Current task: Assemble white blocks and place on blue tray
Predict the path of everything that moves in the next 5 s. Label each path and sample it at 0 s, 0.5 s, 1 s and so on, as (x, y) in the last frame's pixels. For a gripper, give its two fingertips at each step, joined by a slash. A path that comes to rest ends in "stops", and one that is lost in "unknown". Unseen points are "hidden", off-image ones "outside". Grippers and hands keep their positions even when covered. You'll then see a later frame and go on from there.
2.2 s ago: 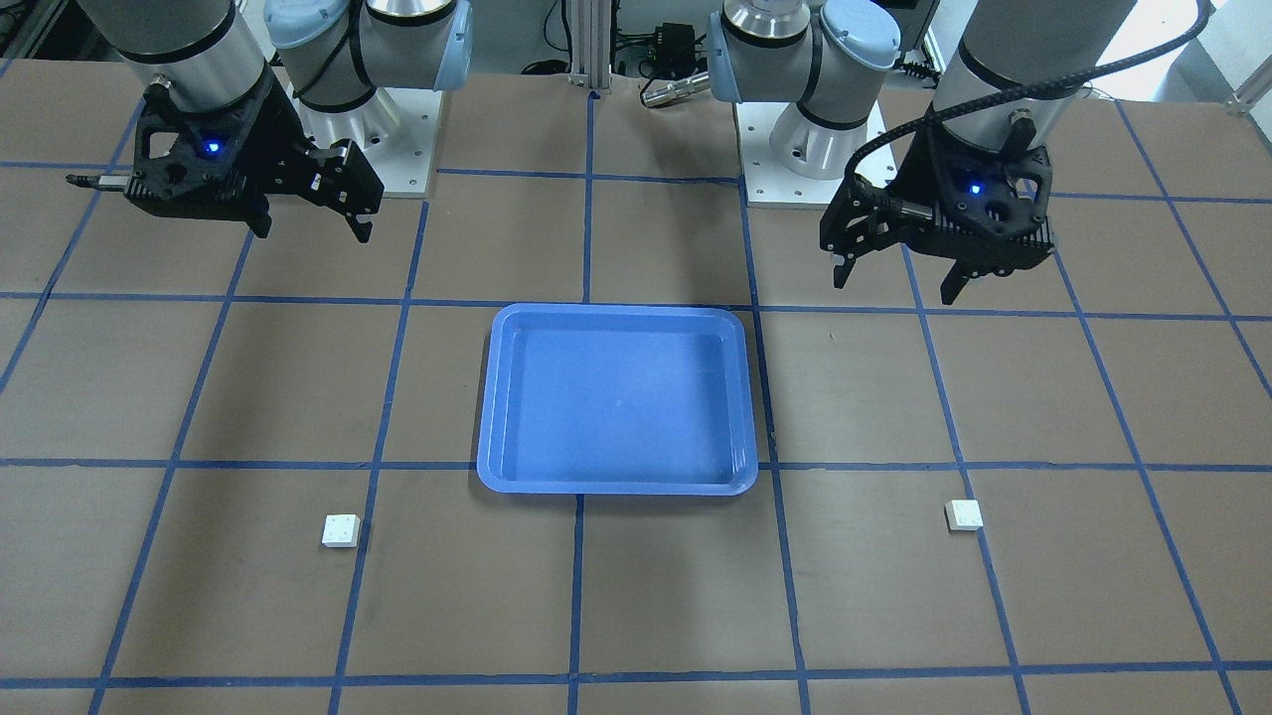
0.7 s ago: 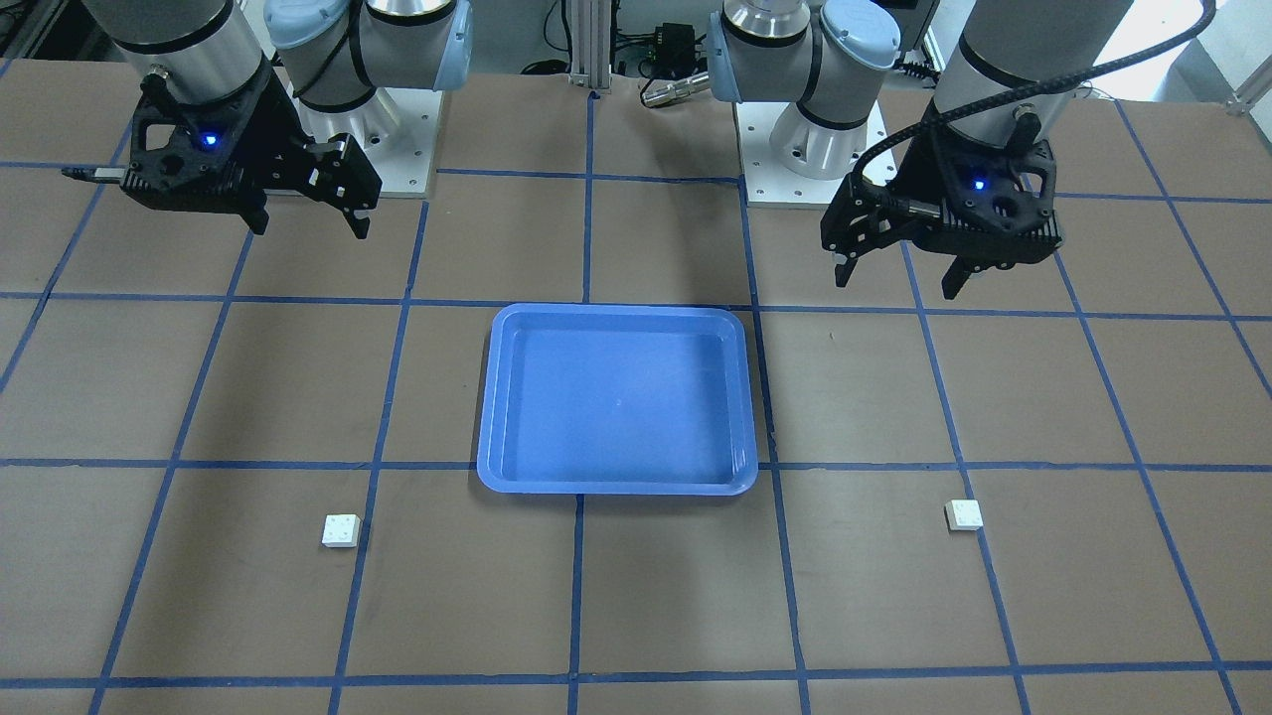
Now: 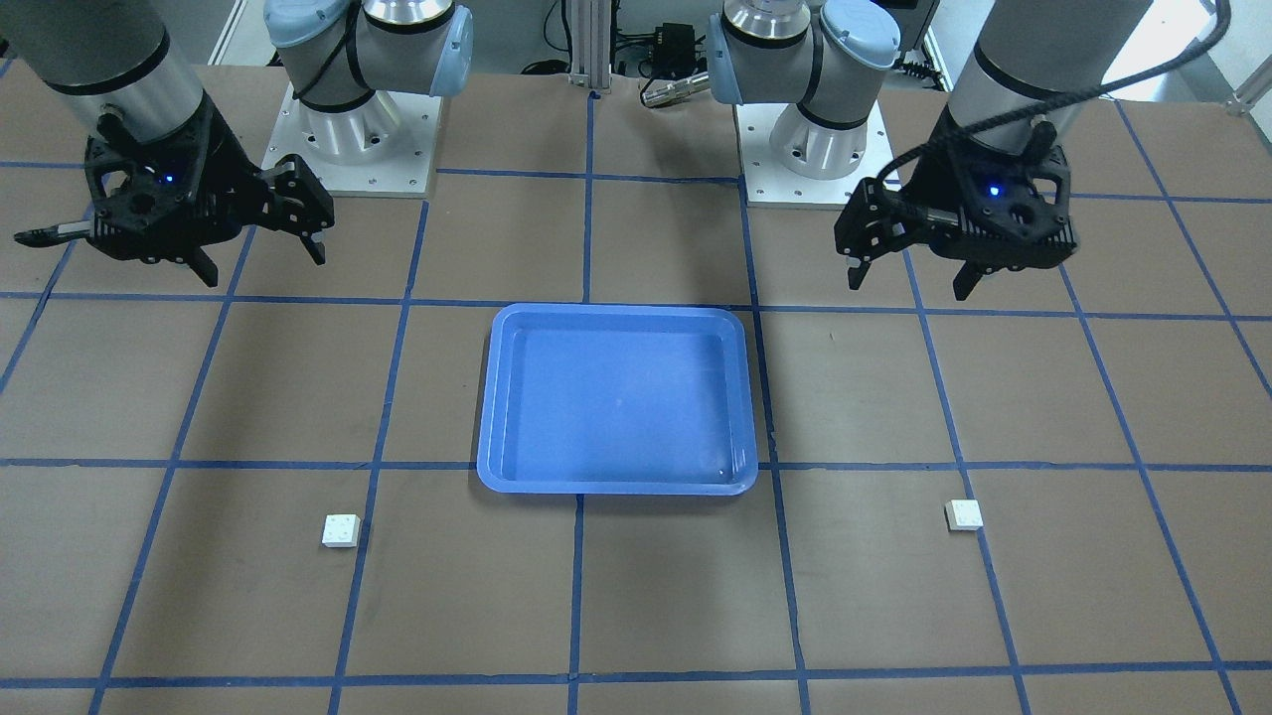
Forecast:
white block: (964, 514) (964, 514) (964, 514) (964, 514) (964, 514) (964, 514) (964, 514) (964, 514) (938, 501) (893, 480) (796, 445)
robot's left gripper: (951, 295)/(856, 286) (1030, 363)/(944, 359) (1051, 461)/(974, 460) (1033, 505)/(960, 501) (1005, 503)/(936, 495) (1002, 514)/(939, 507) (993, 515)/(937, 511) (980, 516)/(947, 514) (976, 513)/(949, 511) (887, 482)/(858, 481) (723, 418)/(694, 414)
robot's right gripper: (321, 259)/(223, 278) (282, 327)/(182, 367) (277, 399)/(191, 460) (268, 442)/(204, 515) (277, 454)/(229, 531) (297, 467)/(269, 546) (313, 478)/(290, 555) (321, 485)/(303, 561) (327, 486)/(313, 561) (341, 487)/(329, 560) (346, 495)/(337, 555)

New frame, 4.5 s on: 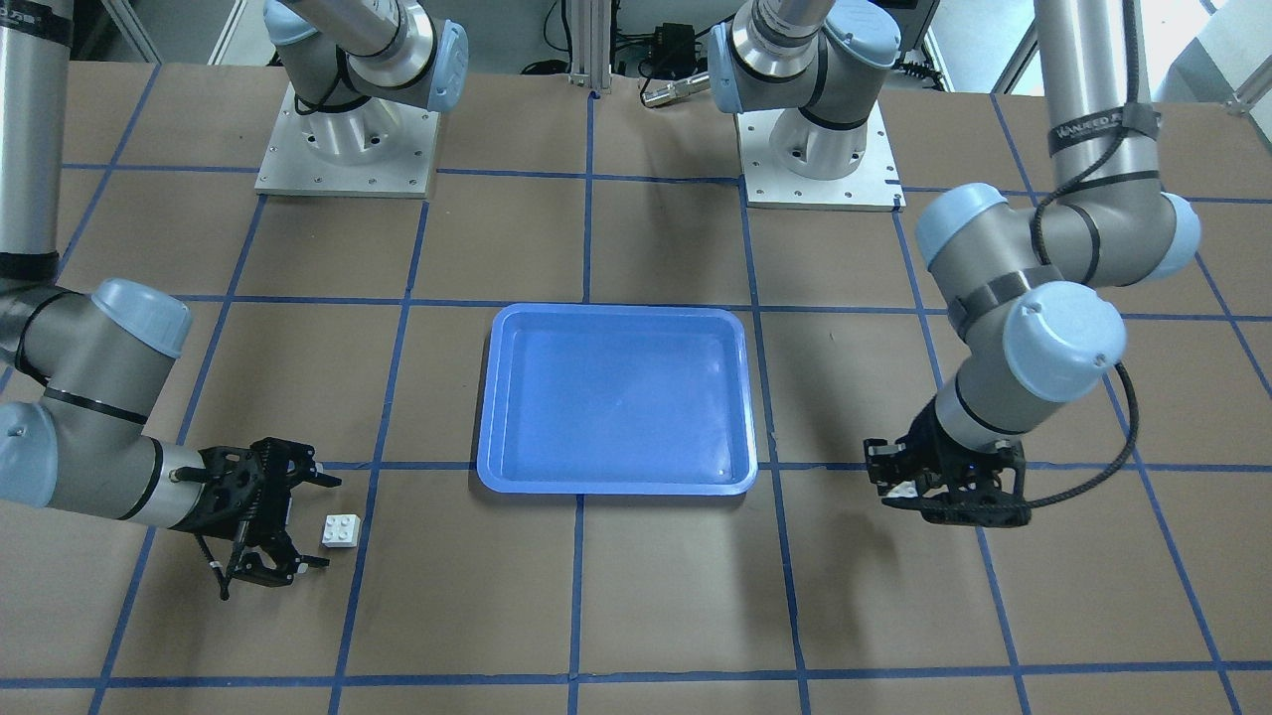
white block: (340, 530) (340, 528) (340, 525) (358, 518) (391, 506) (423, 494) (489, 442) (524, 418) (549, 404) (569, 396) (581, 398)
white block: (900, 483) (804, 448) (707, 412) (660, 396) (648, 394) (637, 392) stops
robot's left gripper: (899, 486)/(870, 484) (732, 422)/(702, 419) (681, 401)/(654, 398) (671, 399)/(645, 396) (656, 394)/(631, 391) (648, 392)/(623, 390) (648, 392)/(622, 391) (667, 390)/(610, 387) (690, 396)/(627, 394) (690, 402)/(646, 396) (676, 400)/(672, 399)
robot's right gripper: (340, 487)/(328, 560) (346, 492)/(335, 557) (345, 511)/(340, 542) (344, 513)/(339, 543) (368, 507)/(362, 537) (442, 472)/(439, 502) (497, 424)/(495, 451) (523, 410)/(519, 435) (558, 395)/(555, 419) (571, 384)/(568, 407) (581, 390)/(578, 412)

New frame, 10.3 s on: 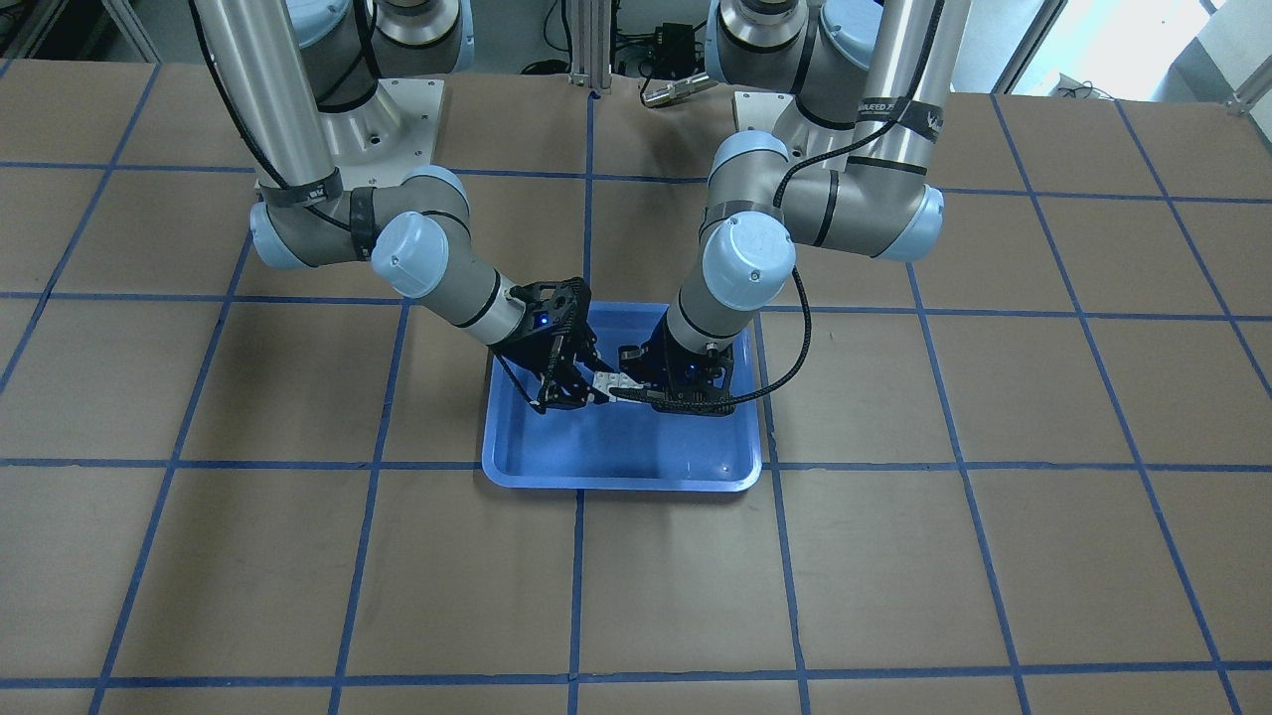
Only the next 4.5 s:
robot's left gripper: (651, 391)/(650, 391) (651, 391)/(650, 391) (651, 392)/(650, 392) (657, 394)/(656, 394) (711, 400)/(708, 400) (862, 365)/(828, 365) (939, 302)/(849, 301) (951, 265)/(856, 264) (952, 275)/(853, 269) (961, 290)/(858, 276)
robot's right gripper: (610, 376)/(605, 400) (610, 358)/(601, 410) (607, 355)/(596, 413) (593, 358)/(575, 418) (558, 394)/(506, 454) (497, 401)/(418, 440) (381, 304)/(288, 315) (340, 236)/(243, 233) (325, 225)/(225, 216) (335, 221)/(235, 214)

